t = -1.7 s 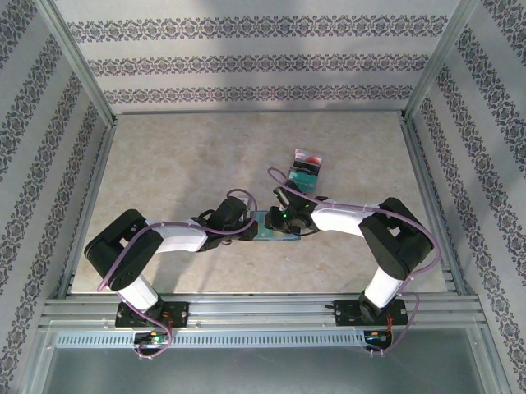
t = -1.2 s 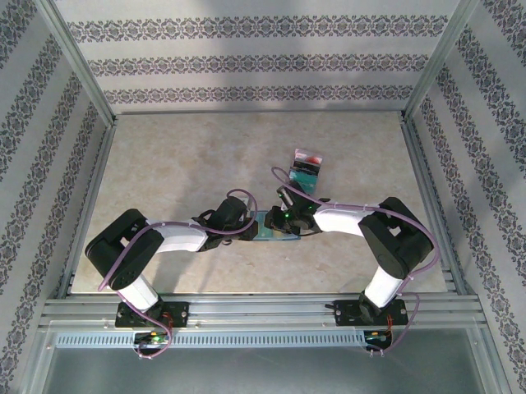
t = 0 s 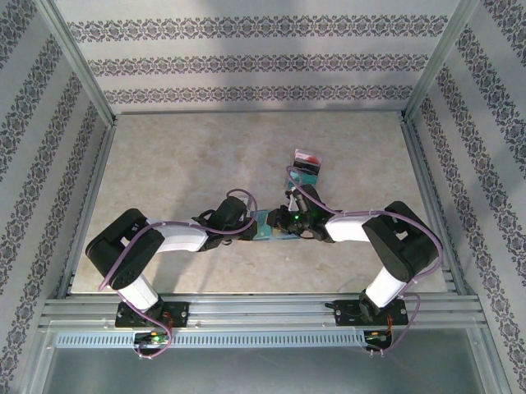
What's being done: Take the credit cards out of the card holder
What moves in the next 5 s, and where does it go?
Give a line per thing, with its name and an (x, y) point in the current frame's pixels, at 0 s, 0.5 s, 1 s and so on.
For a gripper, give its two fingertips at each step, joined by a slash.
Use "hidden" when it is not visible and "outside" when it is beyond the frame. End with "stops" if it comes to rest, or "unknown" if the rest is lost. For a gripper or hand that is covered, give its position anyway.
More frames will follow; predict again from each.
blue card holder: (275, 225) (275, 224) (275, 224) (275, 224) (275, 224) (275, 223) (275, 225) (275, 223) (276, 225) (267, 222) (264, 222)
teal credit card: (265, 225) (265, 224) (265, 223) (265, 223) (267, 223) (268, 222) (267, 223) (267, 222) (277, 221) (278, 213) (285, 195)
robot's left gripper: (253, 228)/(256, 228) (252, 227)/(255, 228) (253, 227)/(255, 227) (258, 217)/(262, 218) (260, 224)/(264, 224) (259, 224)/(263, 224) (259, 224)/(263, 225) (260, 224)/(263, 224) (258, 223)/(260, 223) (249, 218)/(251, 218) (237, 213)/(248, 214)
robot's right gripper: (266, 222)/(269, 223) (268, 221)/(268, 221) (272, 220)/(272, 221) (272, 221)/(272, 221) (271, 221)/(273, 222) (275, 218)/(276, 219) (270, 220)/(273, 222) (270, 220)/(272, 220) (279, 220)/(280, 220) (281, 213)/(281, 213) (287, 192)/(288, 192)

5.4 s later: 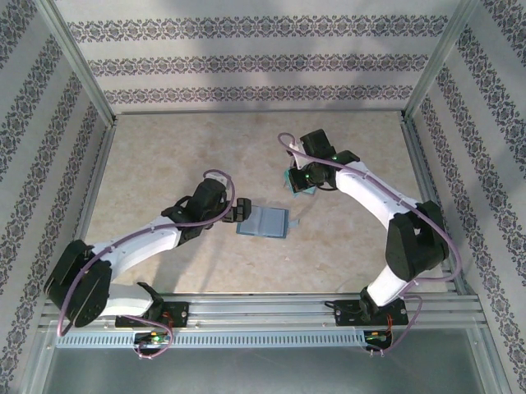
teal credit card: (292, 180) (298, 175) (298, 175) (300, 175) stops
robot's left gripper: (219, 202)/(246, 205) (204, 201)/(232, 203) (201, 201)/(230, 203) (200, 201)/(229, 202) (198, 201)/(227, 202) (197, 201)/(226, 202) (196, 201)/(226, 202) (194, 199)/(223, 199) (181, 193)/(211, 193) (155, 194)/(185, 189) (144, 190)/(174, 187)
robot's right gripper: (294, 181)/(294, 181) (302, 175)/(302, 175) (301, 174)/(301, 174) (302, 174)/(302, 174) (304, 172)/(304, 171) (303, 174)/(303, 174) (300, 177)/(304, 171) (305, 169)/(312, 162) (318, 181)/(336, 172) (331, 188)/(362, 184) (343, 186)/(375, 187)

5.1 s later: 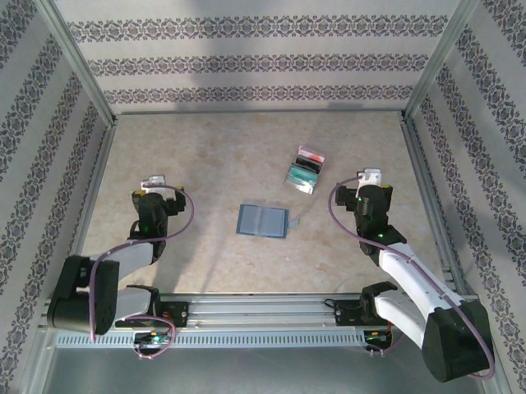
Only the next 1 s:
robot's left gripper: (146, 190)/(175, 188) (163, 189)/(190, 192) (158, 179)/(186, 181)

